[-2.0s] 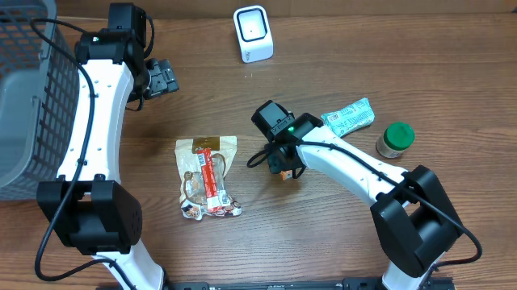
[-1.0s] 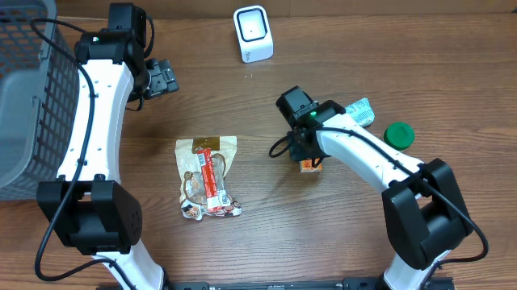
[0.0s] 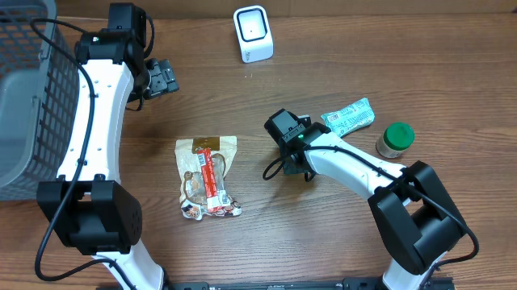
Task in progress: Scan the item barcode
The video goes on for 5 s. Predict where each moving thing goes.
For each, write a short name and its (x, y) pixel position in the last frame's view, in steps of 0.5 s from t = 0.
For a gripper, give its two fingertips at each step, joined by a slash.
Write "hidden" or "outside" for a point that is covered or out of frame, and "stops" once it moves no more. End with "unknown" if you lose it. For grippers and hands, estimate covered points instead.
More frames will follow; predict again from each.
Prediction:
small orange box: hidden hidden (284, 91) (273, 64) (263, 38) (259, 23) (255, 23) (252, 24) (263, 30) (281, 39) (324, 85)
robot's right gripper: (301, 162)/(310, 160) (305, 161)/(307, 160) (296, 124)/(296, 124) (284, 69)/(284, 69) (262, 32)/(262, 32) (262, 21)/(262, 21) (255, 23)/(255, 23) (255, 23)/(255, 23) (250, 15)/(250, 15) (263, 19)/(263, 19) (328, 86)/(328, 86)

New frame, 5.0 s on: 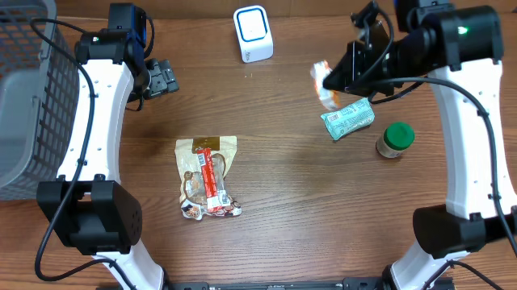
small orange box: (324, 85) (355, 150) (359, 168) (359, 168) (359, 168) (359, 168) (359, 168) (359, 168) (359, 168) (359, 168) hidden
red stick packet: (208, 180) (208, 180) (208, 180) (208, 180) (208, 180) (209, 180) (211, 180) (212, 180) (212, 180) (216, 174) (237, 146)
robot's right gripper: (328, 86)/(328, 86) (350, 141)/(350, 141) (349, 153)/(376, 154) (308, 151)/(322, 153) (227, 193)/(238, 189) (206, 194)/(218, 188) (212, 193)/(219, 191) (215, 196)/(221, 194) (219, 196)/(221, 196) (218, 197)/(218, 197) (236, 176)/(236, 176)

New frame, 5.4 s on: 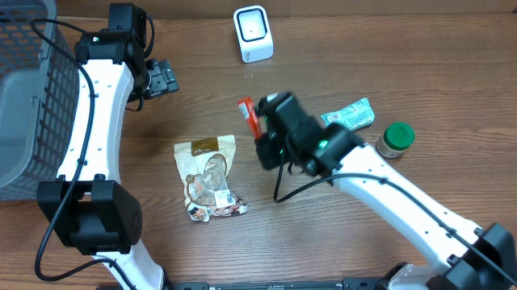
red stick packet: (253, 124) (265, 52) hidden (261, 10) (272, 16) (279, 23) (280, 22) (278, 25) (277, 32) (275, 39) (295, 69)
robot's right gripper: (262, 150)/(262, 150) (283, 65)/(283, 65) (276, 35)/(276, 35) (271, 18)/(271, 18) (286, 26)/(286, 26) (291, 34)/(291, 34) (294, 27)/(294, 27) (286, 37)/(286, 37) (286, 41)/(286, 41) (283, 50)/(283, 50) (311, 51)/(311, 51)

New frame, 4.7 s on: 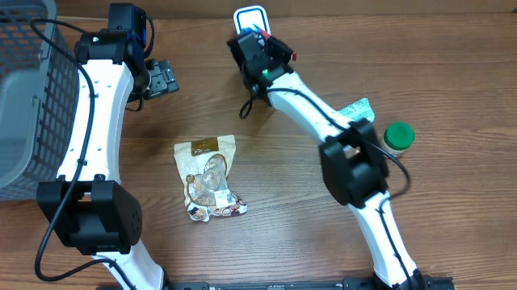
red stick packet: (275, 41) (307, 85) (342, 135) (339, 150) (334, 163) (334, 164) (334, 164) (334, 164) hidden hidden (334, 164)
beige snack pouch with clear window: (208, 178) (208, 178) (208, 178) (208, 178) (208, 178) (208, 178) (208, 178) (225, 170) (247, 166) stops
robot's right gripper: (284, 49)/(284, 49) (345, 79)/(345, 79) (349, 140)/(349, 140) (343, 169)/(345, 169) (348, 170)/(354, 170) (261, 155)/(270, 153) (200, 165)/(215, 158) (229, 166)/(251, 161) (256, 151)/(282, 157) (247, 145)/(278, 153) (256, 147)/(288, 155)

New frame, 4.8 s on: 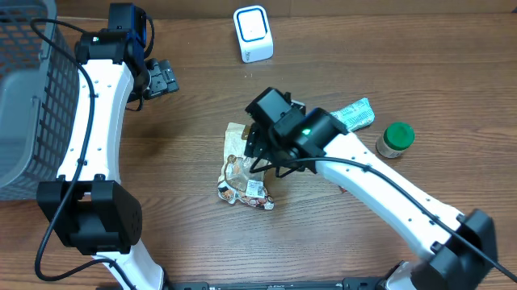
beige snack pouch with clear window: (249, 166) (249, 166) (249, 166) (249, 166) (249, 166) (248, 170) (247, 181) (245, 191) (245, 196) (236, 193) (231, 184)
robot's right gripper: (252, 148)/(284, 156) (254, 147)/(289, 154) (246, 139)/(285, 141) (239, 145)/(277, 142) (236, 147)/(271, 143) (240, 144)/(275, 141) (244, 156)/(280, 155) (248, 174)/(284, 177) (275, 201)/(276, 201) (252, 225)/(254, 224) (228, 196)/(237, 195)

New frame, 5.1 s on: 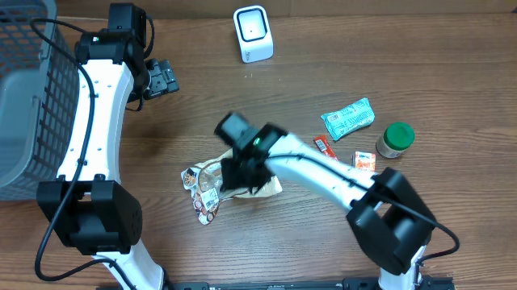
robot's left gripper: (126, 102)/(166, 87) (126, 102)/(166, 87) (134, 108)/(173, 93) (170, 142)/(174, 141) (182, 187)/(182, 187) (181, 172)/(186, 171) (190, 193)/(198, 191) (190, 196)/(200, 193) (188, 196)/(195, 193) (189, 198)/(195, 196) (184, 194)/(199, 187)
robot's right gripper: (227, 189)/(241, 187) (241, 164)/(267, 163) (243, 163)/(271, 161) (242, 163)/(274, 160) (241, 162)/(274, 160) (241, 166)/(276, 164) stops

